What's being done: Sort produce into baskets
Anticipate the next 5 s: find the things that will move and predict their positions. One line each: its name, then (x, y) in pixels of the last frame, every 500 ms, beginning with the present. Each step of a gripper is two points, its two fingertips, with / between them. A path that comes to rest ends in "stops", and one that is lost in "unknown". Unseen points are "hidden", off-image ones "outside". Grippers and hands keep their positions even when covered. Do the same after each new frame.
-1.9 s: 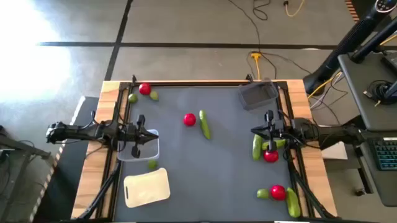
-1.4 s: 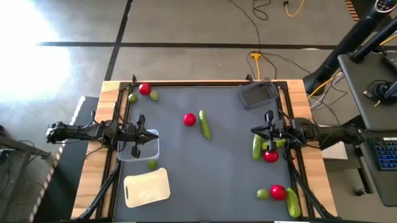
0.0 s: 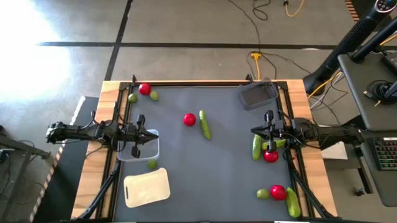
robot's left gripper: (158, 137)/(158, 137) (158, 138)/(158, 138) (151, 130)/(151, 130) (155, 144)/(155, 144) (158, 164)/(158, 164) (141, 169)/(146, 169) (145, 166)/(158, 164) (144, 165)/(157, 162) (147, 165)/(158, 163) (152, 167)/(158, 166) (141, 140)/(147, 141)

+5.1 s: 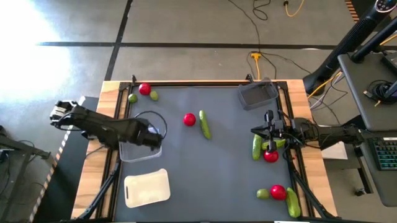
green lime: (154, 95) (154, 95) (154, 95) (154, 95) (154, 95) hidden hidden hidden (158, 147) hidden hidden
clear plastic basket: (140, 144) (140, 144) (147, 144) stops
robot's left gripper: (142, 139)/(147, 140) (145, 143)/(152, 145) (156, 137)/(166, 142) (151, 99)/(163, 102) (144, 95)/(156, 92) (149, 99)/(159, 96) (151, 97)/(159, 94) (161, 100)/(165, 100) (158, 145)/(161, 149) (159, 138)/(163, 141) (157, 132)/(165, 139)
robot's right gripper: (251, 131)/(251, 131) (251, 131)/(251, 131) (251, 131)/(251, 131) (251, 131)/(251, 131) (251, 131)/(251, 131) (251, 131)/(251, 131) (251, 131)/(251, 131) (251, 131)/(251, 131) (251, 131)/(251, 131) (255, 122)/(255, 122) (257, 115)/(257, 114)

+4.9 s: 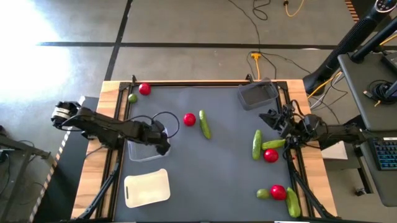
green lime: (133, 98) hidden (133, 98) (133, 98) (136, 100) (138, 101) (145, 103) (146, 103) (147, 104) hidden hidden
robot's left gripper: (157, 135)/(164, 141) (142, 104)/(153, 110) (133, 95)/(144, 99) (132, 93)/(139, 101) (128, 94)/(134, 103) (134, 95)/(140, 102) (144, 99)/(149, 103) (142, 103)/(152, 104) (142, 104)/(152, 103) (151, 103)/(156, 103) (156, 140)/(159, 143)
robot's right gripper: (257, 116)/(257, 116) (247, 109)/(247, 105) (234, 109)/(236, 101) (238, 112)/(241, 104) (242, 115)/(244, 106) (243, 114)/(246, 106) (243, 116)/(245, 108) (238, 119)/(241, 111) stops

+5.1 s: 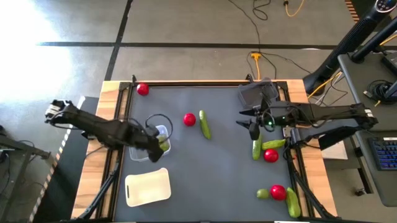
green lime: (263, 194) (263, 194) hidden (263, 194) hidden hidden hidden hidden (201, 159) (201, 159) (191, 156)
robot's left gripper: (154, 143)/(158, 147) (146, 146)/(150, 151) (139, 136)/(145, 145) (149, 137)/(154, 146) (158, 168)/(159, 180) (150, 174)/(150, 186) (154, 163)/(155, 176) (168, 149)/(169, 164) (190, 147)/(193, 162) (199, 152)/(203, 165) (200, 155)/(203, 163)
robot's right gripper: (236, 120)/(239, 112) (245, 144)/(248, 135) (260, 196)/(259, 181) (265, 215)/(264, 200) (266, 203)/(263, 191) (254, 201)/(253, 194) (205, 162)/(206, 156) (200, 165)/(201, 152) (218, 171)/(222, 156) (221, 171)/(225, 156) (223, 174)/(226, 159)

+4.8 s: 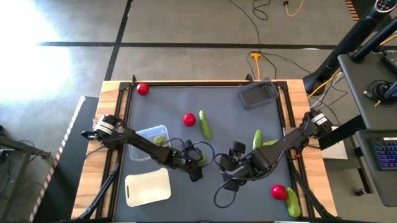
green lime: (202, 159) (175, 150) (152, 144) (147, 147) (144, 149) (144, 150) (143, 151) (143, 151) (143, 151) (143, 151) hidden
green cucumber: (204, 125) (204, 125) (204, 125) hidden hidden hidden (251, 94) (253, 92) stops
green cucumber: (257, 145) (257, 145) (257, 145) (257, 145) (257, 145) (257, 145) (257, 145) (257, 145) (257, 145) (257, 145) (248, 146)
robot's left gripper: (201, 154)/(205, 164) (196, 155)/(199, 161) (148, 147)/(151, 152) (141, 145)/(146, 153) (142, 132)/(148, 143) (157, 117)/(162, 129) (160, 109)/(166, 119) (156, 109)/(162, 118) (156, 122)/(158, 134) (159, 132)/(160, 146) (159, 135)/(161, 149)
robot's right gripper: (223, 174)/(225, 158) (224, 173)/(226, 160) (218, 169)/(222, 156) (200, 137)/(210, 128) (202, 130)/(208, 128) (239, 92)/(244, 93) (253, 94)/(255, 97) (249, 84)/(253, 91) (245, 104)/(255, 107) (250, 137)/(263, 138) (243, 140)/(249, 141)

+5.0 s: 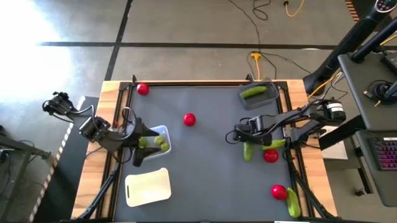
green cucumber: (248, 146) (246, 100) (251, 100) (256, 100) stops
green cucumber: (274, 144) (274, 144) (274, 144) (274, 144) (274, 144) (274, 144) (274, 144) (270, 139) (262, 123) (259, 105) (257, 95)
robot's left gripper: (159, 135)/(161, 149) (153, 138)/(151, 152) (153, 136)/(154, 149) (152, 133)/(154, 145) (153, 133)/(154, 147) (152, 138)/(152, 151) (154, 141)/(155, 154) (152, 141)/(151, 155) (151, 134)/(152, 148) (150, 129)/(153, 141) (148, 127)/(150, 139)
robot's right gripper: (243, 140)/(249, 141) (237, 96)/(241, 93) (255, 92)/(255, 88) (253, 97)/(251, 89) (258, 122)/(257, 110) (277, 147)/(274, 135) (273, 149)/(270, 138) (270, 149)/(269, 142) (253, 106)/(254, 102) (255, 92)/(254, 87) (259, 97)/(257, 88)

